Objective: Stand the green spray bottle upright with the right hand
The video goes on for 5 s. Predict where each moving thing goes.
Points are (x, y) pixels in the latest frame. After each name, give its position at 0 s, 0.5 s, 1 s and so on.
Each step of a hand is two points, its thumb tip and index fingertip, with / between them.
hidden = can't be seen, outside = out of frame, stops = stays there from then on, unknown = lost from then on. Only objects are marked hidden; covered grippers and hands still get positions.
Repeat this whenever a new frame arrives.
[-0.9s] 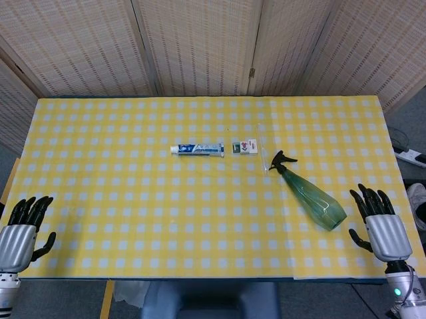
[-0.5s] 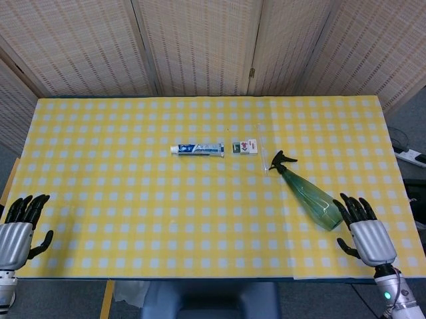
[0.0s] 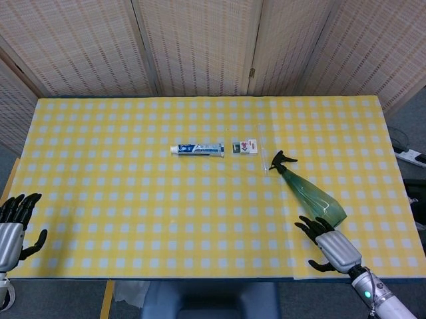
green spray bottle: (311, 195) (324, 187) (324, 187) (324, 187) (324, 187) (324, 187) (322, 190) (300, 176) (291, 165) (289, 176) (291, 184)
left robot hand: (45, 231)/(41, 195) (52, 230)/(49, 194) (49, 230)/(46, 194) (45, 230)/(41, 193) (36, 228)/(28, 191) (30, 226)/(21, 190) (25, 225)/(15, 189) (26, 224)/(17, 188) (27, 224)/(18, 188) (28, 225)/(20, 189) (31, 225)/(23, 189)
right robot hand: (310, 261)/(296, 223) (329, 249)/(320, 211) (333, 238)/(329, 198) (337, 211)/(335, 171) (321, 194)/(319, 155) (309, 192)/(308, 156) (302, 192)/(300, 167) (286, 178)/(287, 156) (284, 165)/(291, 142) (282, 179)/(288, 155) (286, 189)/(292, 166)

